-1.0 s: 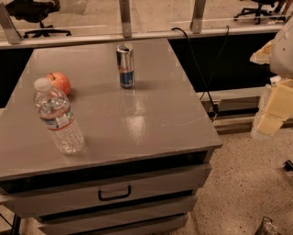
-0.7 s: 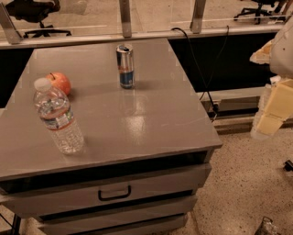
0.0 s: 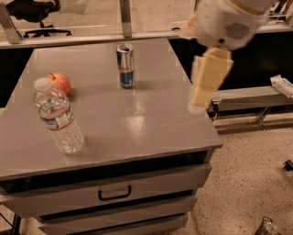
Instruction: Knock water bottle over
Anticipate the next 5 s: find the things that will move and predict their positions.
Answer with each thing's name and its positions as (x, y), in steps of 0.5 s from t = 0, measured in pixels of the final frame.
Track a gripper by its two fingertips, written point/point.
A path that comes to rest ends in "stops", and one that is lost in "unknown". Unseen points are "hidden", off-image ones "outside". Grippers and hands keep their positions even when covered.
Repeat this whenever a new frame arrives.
robot gripper with yellow fingers: (196, 111)/(180, 34) (148, 98)/(130, 25) (141, 96)/(122, 22) (136, 103)/(118, 29) (111, 119)/(100, 47) (85, 130)/(81, 62) (68, 138)/(68, 73) (56, 145)/(60, 86) (46, 147)/(55, 96) (42, 138)/(51, 103) (40, 133)/(49, 102)

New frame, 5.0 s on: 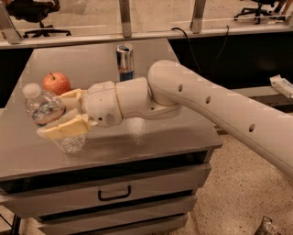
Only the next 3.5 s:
clear plastic water bottle: (55, 119) (74, 105) (93, 93) (105, 98) (110, 115) (107, 122) (105, 129) (103, 134)
robot gripper with yellow fingers: (40, 133)/(49, 102) (63, 118)/(67, 91) (89, 106)/(86, 82) (103, 111)/(97, 87) (109, 132)/(103, 106) (106, 140)/(101, 114) (102, 148)/(99, 121) (100, 154)/(97, 126)

